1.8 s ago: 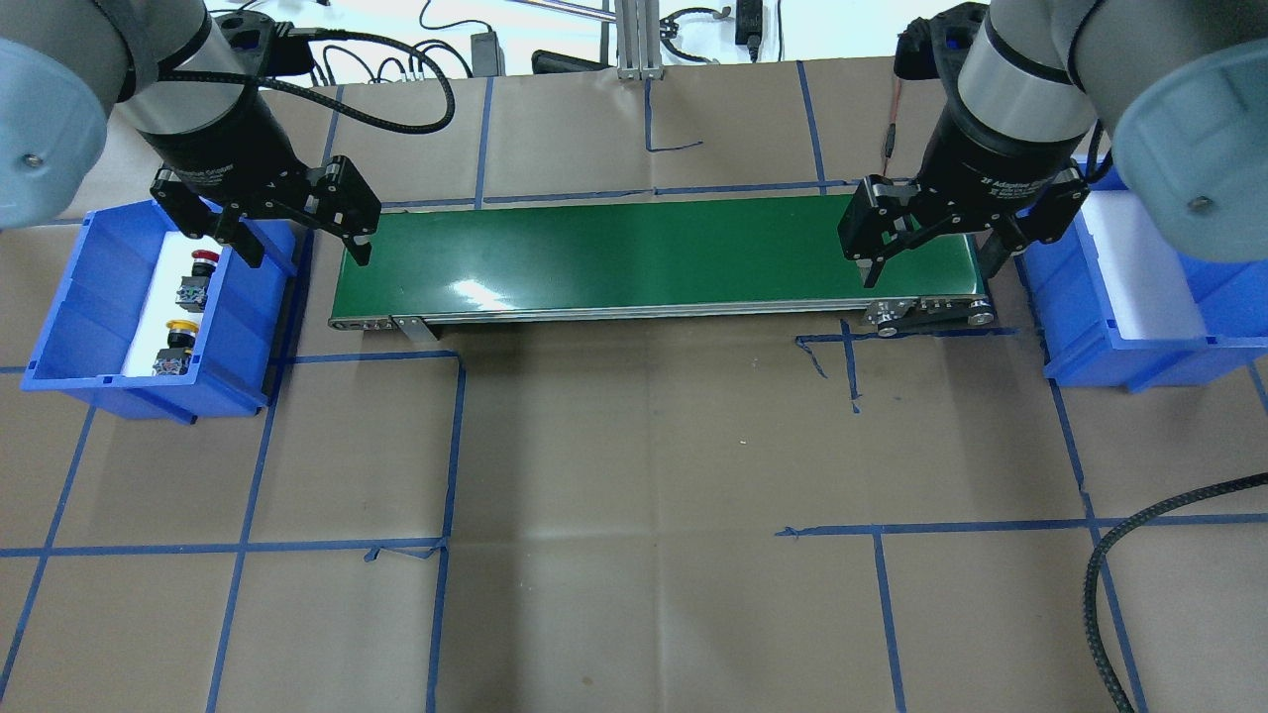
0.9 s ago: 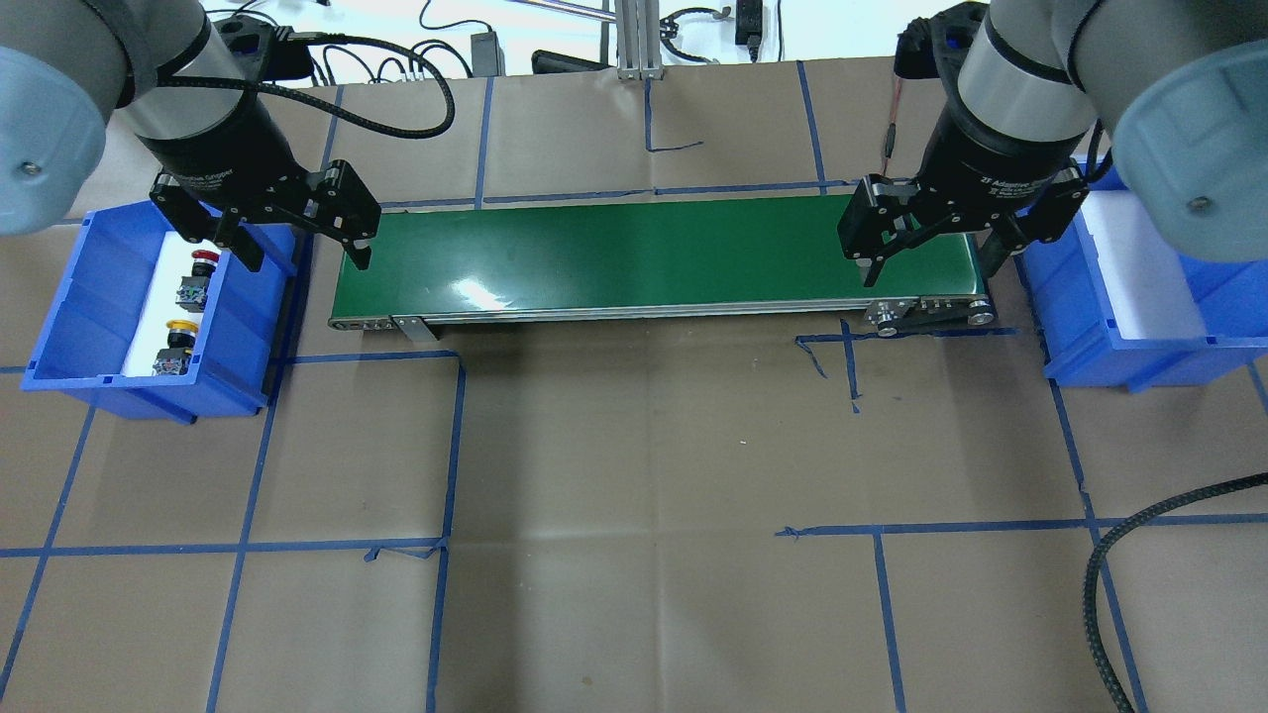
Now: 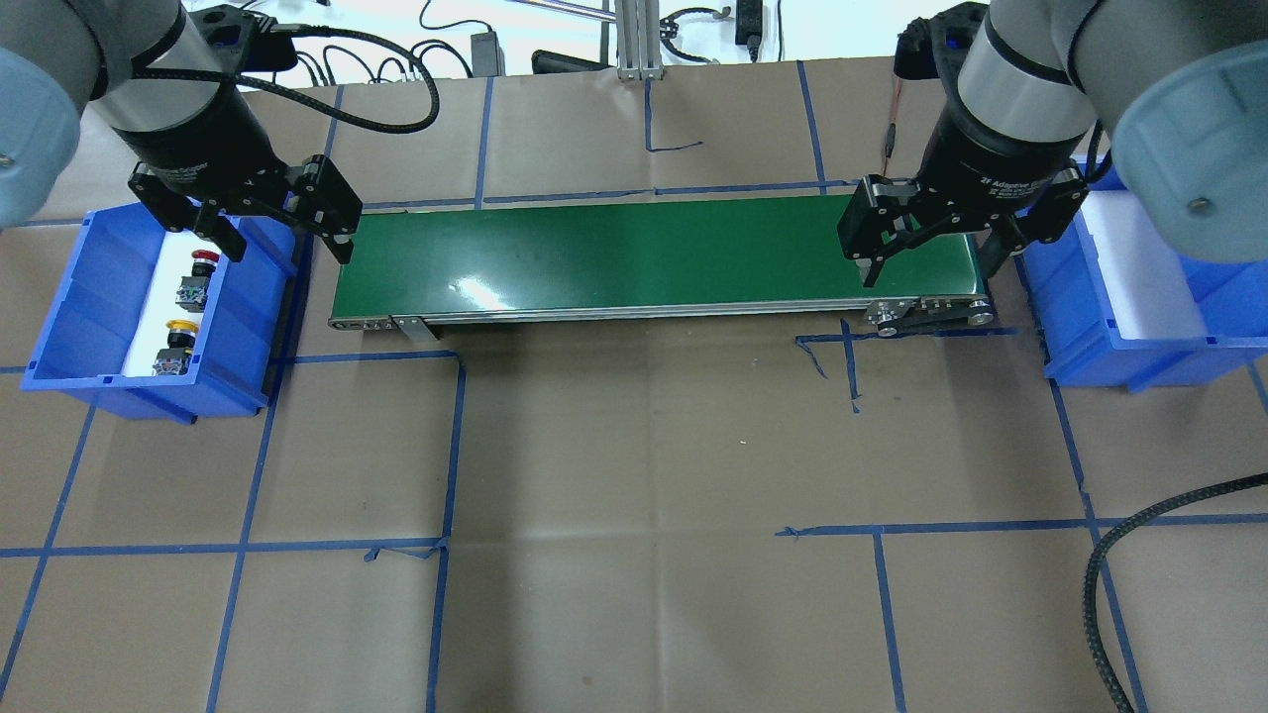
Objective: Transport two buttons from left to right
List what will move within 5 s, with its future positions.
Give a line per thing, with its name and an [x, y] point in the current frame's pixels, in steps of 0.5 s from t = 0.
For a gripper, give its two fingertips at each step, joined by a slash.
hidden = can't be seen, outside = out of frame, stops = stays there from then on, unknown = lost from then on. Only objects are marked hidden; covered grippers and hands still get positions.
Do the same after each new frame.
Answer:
yellow-capped push button: [176, 349] [176, 349] [176, 349] [176, 349] [176, 349] [176, 349] [176, 349] [176, 349] [140, 325] [84, 289] [96, 240]
robot's left gripper: [249, 256]/[346, 256] [77, 253]/[174, 251] outside/[44, 291] [0, 308]/[84, 303] [54, 314]/[129, 312] [106, 337]/[175, 336] [134, 357]/[200, 355] [146, 361]/[208, 360] [159, 362]/[190, 360] [89, 313]/[120, 311] [76, 244]/[109, 243]

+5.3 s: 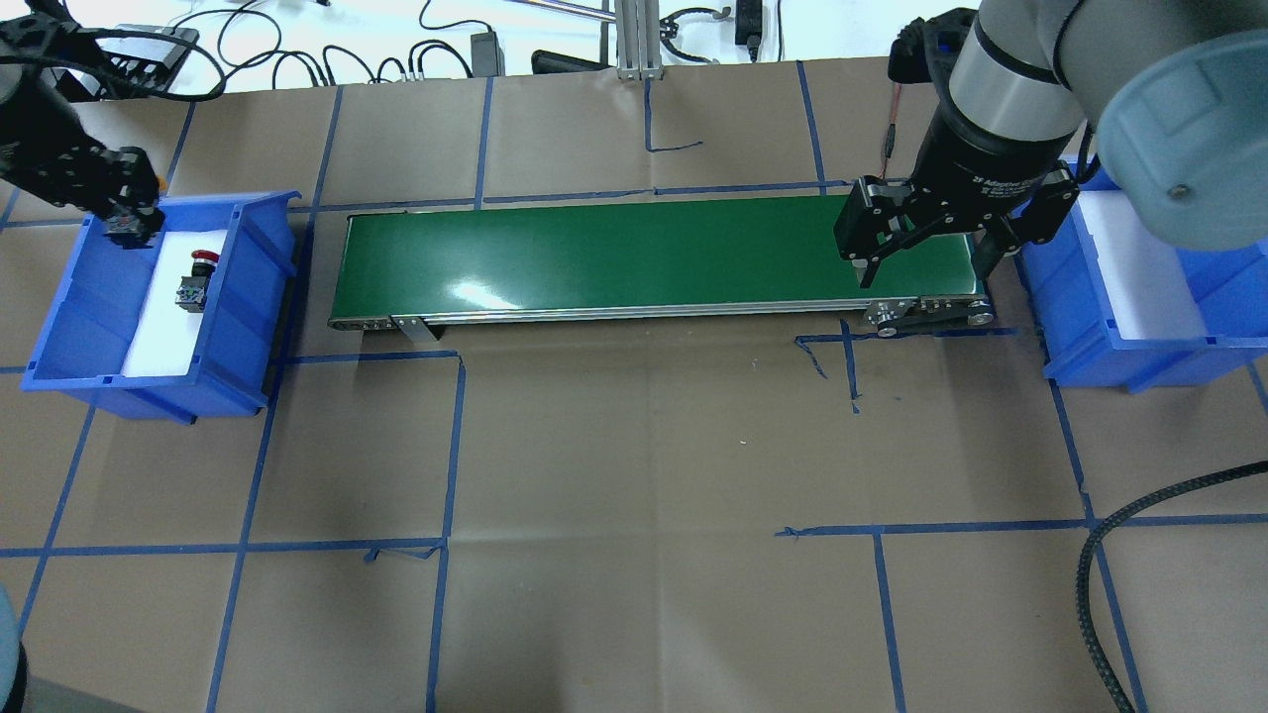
yellow-capped push button: [135, 212] [382, 220] [437, 246] [453, 249] [473, 248] [491, 248] [503, 246] [518, 246] [535, 245] [556, 244] [577, 242]
robot's left gripper: [183, 213]/[216, 213] [368, 226]/[399, 225] [428, 259]/[457, 258] [422, 252]/[467, 250] [377, 217]/[451, 212] [276, 194]/[357, 189] [143, 208]/[223, 206] [80, 237]/[154, 238] [116, 266]/[183, 268] [138, 279]/[203, 282] [155, 287]/[218, 289]

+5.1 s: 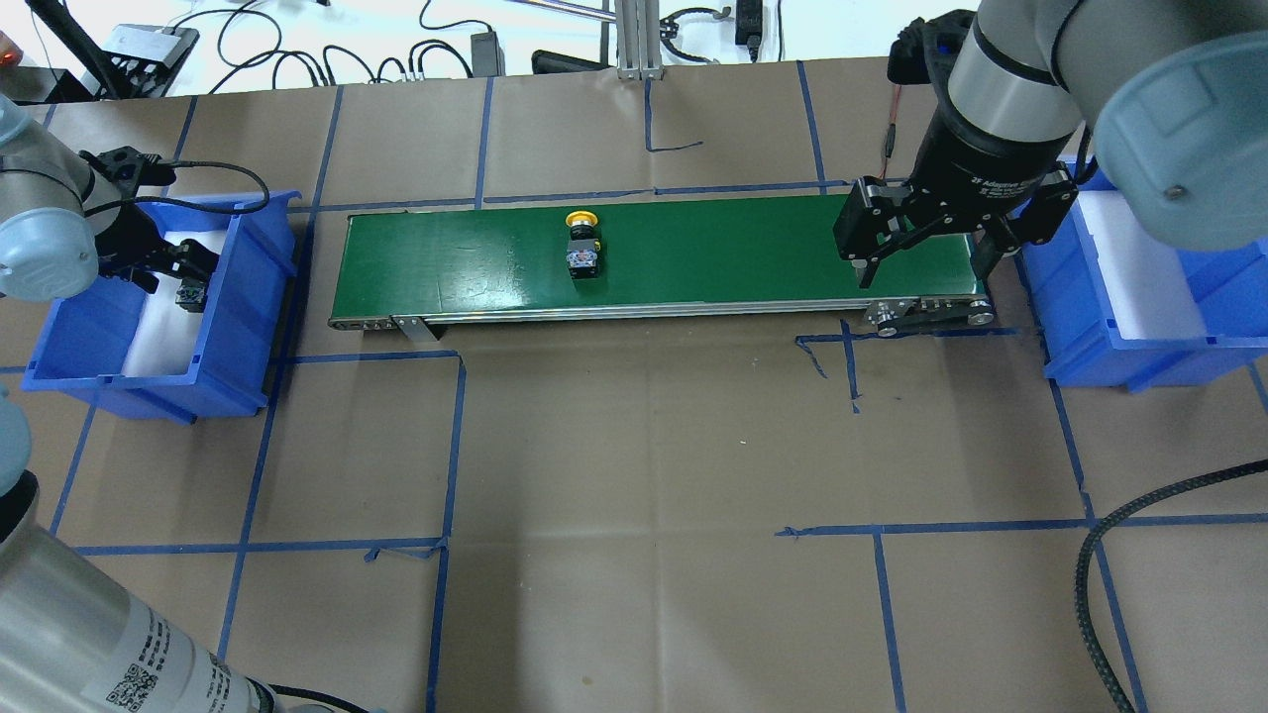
yellow-capped push button: [583, 242] [602, 241] [621, 240] [631, 240] [655, 240] [674, 238] [690, 238] [707, 238] [726, 237] [743, 236] [757, 235]
red-capped push button: [196, 281] [193, 278] [166, 253] [132, 230] [184, 207] [325, 200] [357, 219] [389, 237] [412, 247] [428, 250] [442, 249]
robot's left gripper: [159, 288]/[221, 290] [179, 288]/[216, 289] [160, 264]/[190, 265] [105, 233]/[138, 234] [162, 215]/[196, 214] [302, 209]/[337, 206] [371, 231]/[405, 228] [387, 248]/[418, 246] [386, 253]/[430, 249] [351, 231]/[423, 223] [301, 238]/[387, 227]
robot's right gripper: [865, 278]/[971, 271] [864, 281]/[970, 273] [865, 281]/[971, 274] [864, 282]/[970, 275] [864, 282]/[970, 275] [864, 283]/[969, 275] [863, 284]/[969, 276] [863, 284]/[969, 277] [853, 251]/[954, 243] [834, 192]/[925, 185] [820, 174]/[903, 169]

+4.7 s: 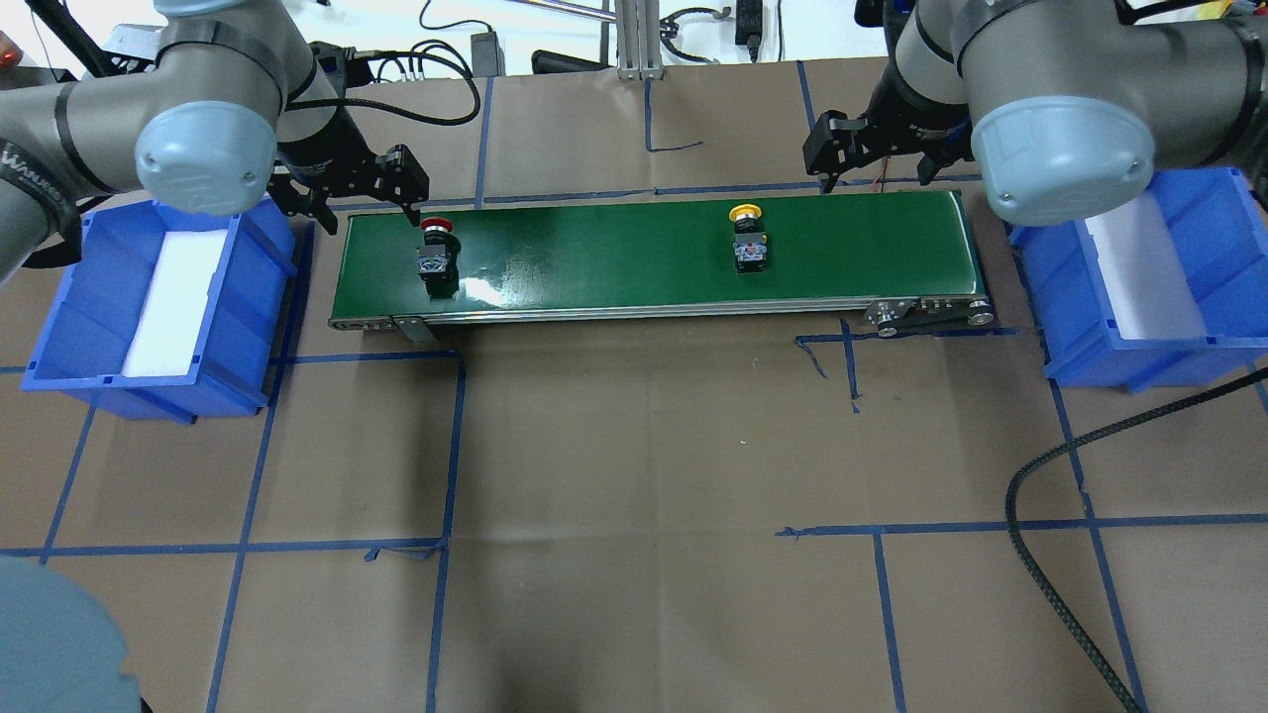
yellow-capped push button: [749, 236] [762, 235] [781, 234] [805, 234] [820, 234] [913, 174] [1137, 135] [1181, 186] [1165, 251] [1141, 294] [1135, 306]
red-capped push button: [434, 250] [449, 248] [467, 248] [488, 247] [505, 246] [524, 246] [542, 244] [558, 244] [576, 243] [593, 242] [610, 241]
robot's left gripper: [332, 228]/[409, 219] [282, 255]/[374, 242] [270, 288]/[371, 275] [283, 282]/[381, 271] [286, 266]/[382, 255] stops
robot's right gripper: [827, 182]/[914, 176] [815, 180]/[895, 177] [792, 206]/[867, 206] [785, 228]/[856, 228] [794, 238]/[847, 237] [876, 190]/[908, 186] [1097, 133]/[1135, 127] [1186, 198]/[1221, 193] [1133, 256]/[1166, 252] [1112, 297]/[1144, 294] [1105, 313]/[1147, 309]

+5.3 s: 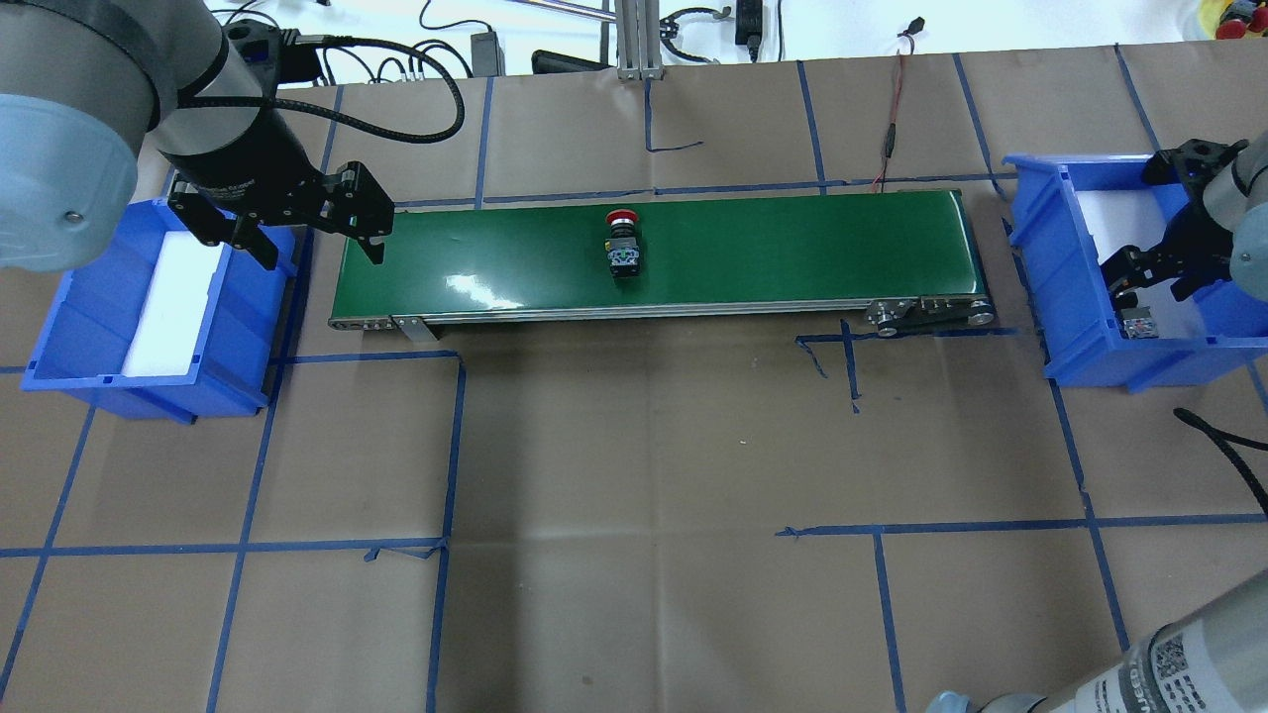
red-capped push button: [622, 240] [638, 240] [654, 239] [677, 238] [694, 238] [711, 237] [732, 236] [748, 236] [766, 235] [784, 234] [805, 234]
robot's right gripper: [1105, 299]/[1174, 293] [1148, 239]/[1229, 235] [1092, 140]/[1186, 146] [858, 141]/[949, 141] [826, 156]/[914, 151] [850, 139]/[937, 131] [862, 146]/[950, 140] [855, 139]/[945, 134] [855, 137]/[946, 131] [848, 154]/[936, 149] [831, 194]/[911, 190]

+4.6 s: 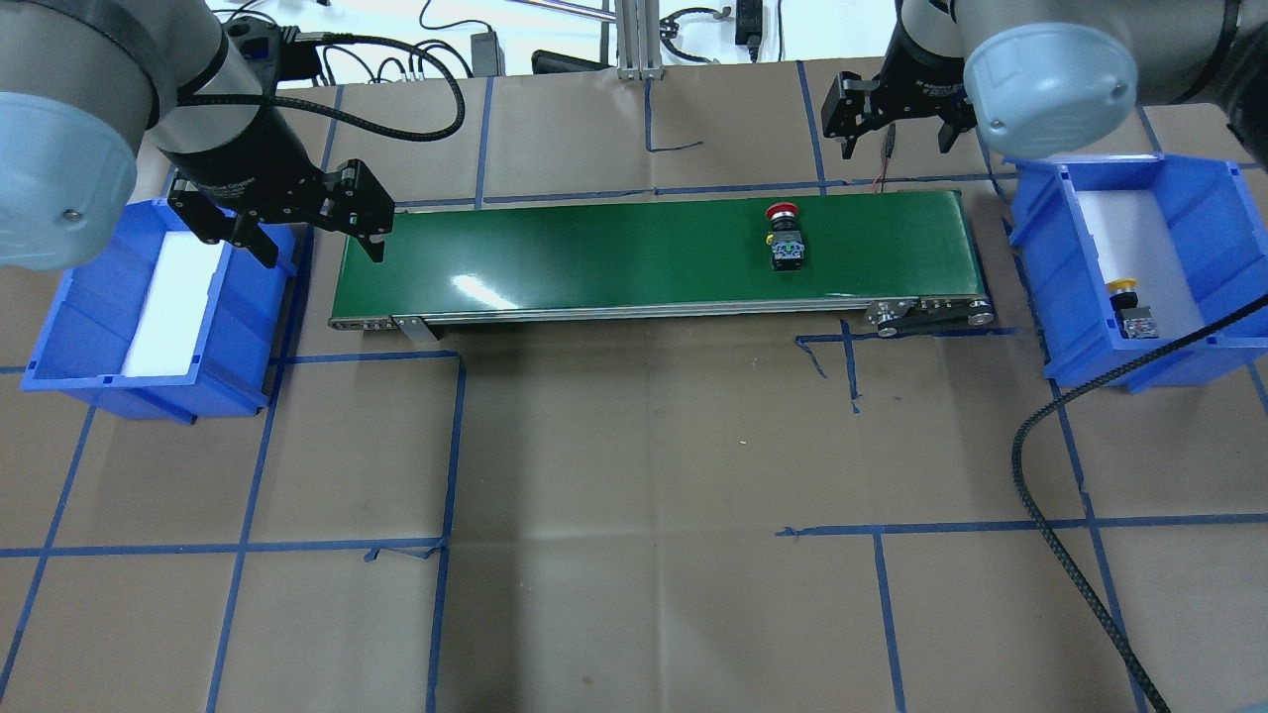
red-capped push button: [785, 234] [808, 234] [827, 234] [843, 233] [870, 219] [971, 177] [1093, 173] [1173, 180] [1130, 213] [1113, 228] [1109, 228]
robot's right gripper: [846, 157]/[934, 152] [829, 198]/[908, 194] [814, 222]/[888, 219] [808, 240]/[874, 238] [841, 229]/[878, 228] [978, 155]/[1016, 153] [1177, 146]/[1216, 142] [1145, 181]/[1180, 178] [1104, 218]/[1136, 217] [1094, 229]/[1127, 228] [1097, 207]/[1163, 204]

